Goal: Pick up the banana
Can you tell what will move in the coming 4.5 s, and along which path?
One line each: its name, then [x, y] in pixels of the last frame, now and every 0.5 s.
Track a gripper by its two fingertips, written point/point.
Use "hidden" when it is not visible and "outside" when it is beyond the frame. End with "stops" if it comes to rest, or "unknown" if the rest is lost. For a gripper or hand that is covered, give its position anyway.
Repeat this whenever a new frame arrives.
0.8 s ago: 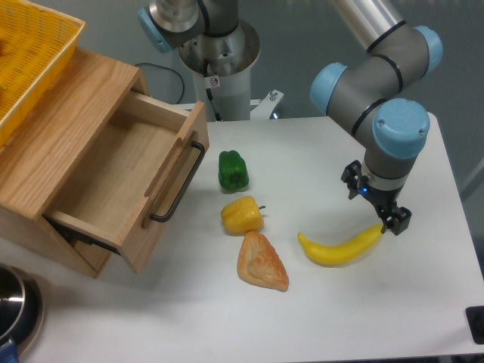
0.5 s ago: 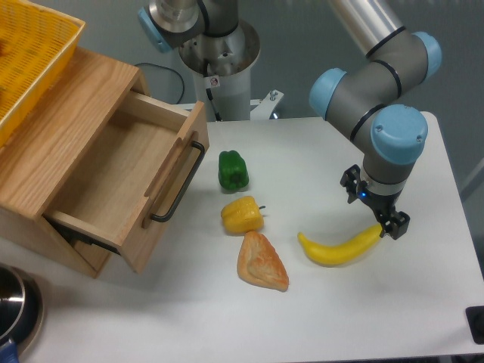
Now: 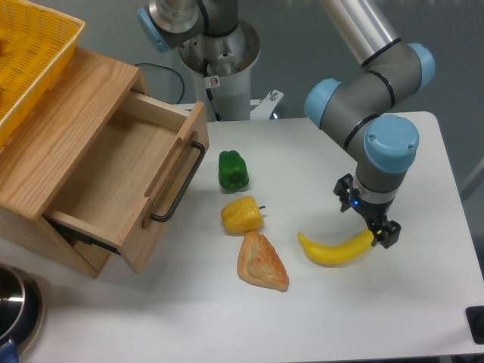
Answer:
yellow banana: [340, 250] [340, 250] [340, 250] [340, 250] [340, 250] [339, 250] [337, 248] [339, 237] [342, 210] [335, 191]
gripper: [377, 240]/[348, 210] [370, 248]/[342, 217] [378, 259]/[350, 229] [393, 251]/[369, 219] [393, 246]/[372, 218] [382, 244]/[365, 221] [371, 239]/[365, 230] [378, 230]/[373, 224] [379, 198]/[374, 193] [378, 171]/[371, 165]

